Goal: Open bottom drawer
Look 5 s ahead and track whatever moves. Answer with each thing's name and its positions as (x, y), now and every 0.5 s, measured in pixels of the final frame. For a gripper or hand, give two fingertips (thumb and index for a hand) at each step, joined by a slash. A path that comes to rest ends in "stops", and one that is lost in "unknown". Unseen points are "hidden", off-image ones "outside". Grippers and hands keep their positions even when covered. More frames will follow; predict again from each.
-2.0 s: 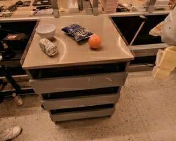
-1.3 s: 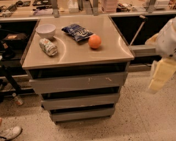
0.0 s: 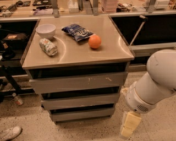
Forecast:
robot gripper: (123, 137)/(121, 91) (113, 140)/(113, 101) (101, 140)/(105, 109) (98, 138)/(103, 110) (96, 137)/(101, 111) (94, 135)/(100, 111) (93, 134)/(99, 112) (93, 133)/(99, 112) (91, 129)/(98, 110) (91, 130)/(98, 110) (91, 128)/(98, 110)
human hand: outside (0, 118)/(6, 114) (0, 115)/(8, 111) (0, 118)/(8, 114) (0, 120)/(7, 117) (0, 122)/(7, 118) outside outside outside outside outside

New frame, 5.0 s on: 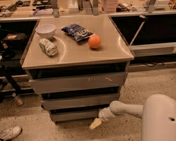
grey drawer: (82, 112) (82, 112) (82, 112) (82, 112) (82, 112) (82, 113) (82, 113) (82, 114) (82, 116) (83, 117) (83, 118)
robot gripper: (91, 128)/(98, 110) (90, 126)/(99, 108) (90, 123)/(99, 107) (90, 124)/(98, 107) (89, 124)/(97, 108) (90, 125)/(98, 109) (90, 126)/(98, 110) (91, 128)/(98, 111) (92, 130)/(100, 113) (93, 131)/(100, 114) (92, 132)/(100, 115)

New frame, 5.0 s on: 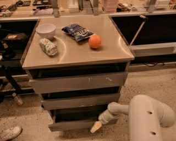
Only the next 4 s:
grey drawer: (83, 118) (83, 118) (83, 121) (83, 123) (84, 124) (83, 125) (83, 126) (84, 131) (84, 132)
robot gripper: (92, 132)/(100, 115) (93, 133)/(100, 116) (96, 137)/(103, 120) (100, 140)/(106, 124) (100, 140)/(106, 126) (101, 140)/(107, 126) (106, 140)/(112, 131) outside outside

